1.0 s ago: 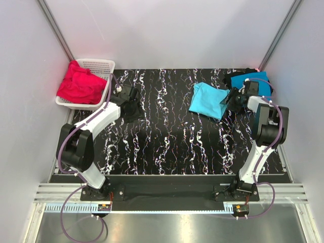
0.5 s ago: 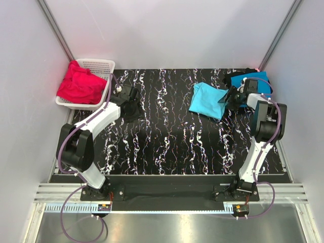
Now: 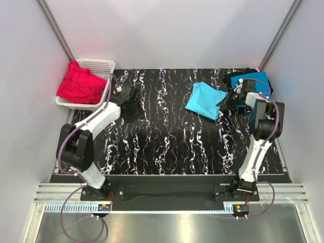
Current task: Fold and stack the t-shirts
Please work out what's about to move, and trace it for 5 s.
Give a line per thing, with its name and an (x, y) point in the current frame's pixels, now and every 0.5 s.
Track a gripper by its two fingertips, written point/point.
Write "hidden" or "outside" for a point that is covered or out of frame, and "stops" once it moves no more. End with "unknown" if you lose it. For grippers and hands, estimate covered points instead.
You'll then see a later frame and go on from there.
light turquoise folded t-shirt: (206, 101) (208, 106) (225, 115) (239, 119) (250, 123) (257, 126) stops
robot's left gripper: (134, 121)/(143, 118) (134, 121)/(143, 117) (133, 118)/(143, 114) (132, 118)/(142, 115) (132, 117)/(141, 114) (131, 118)/(141, 114) (131, 117)/(141, 114) (129, 117)/(139, 113) (114, 103)/(124, 99) (87, 90)/(95, 84) (86, 96)/(93, 89)
robot's right gripper: (217, 106)/(217, 106) (219, 106)/(219, 106) (235, 116)/(235, 116) (255, 115)/(255, 115) (264, 121)/(264, 121) (273, 127)/(275, 127) (271, 122)/(277, 126) (234, 104)/(242, 108) (203, 113)/(210, 115) (177, 121)/(184, 122) (174, 121)/(180, 121)

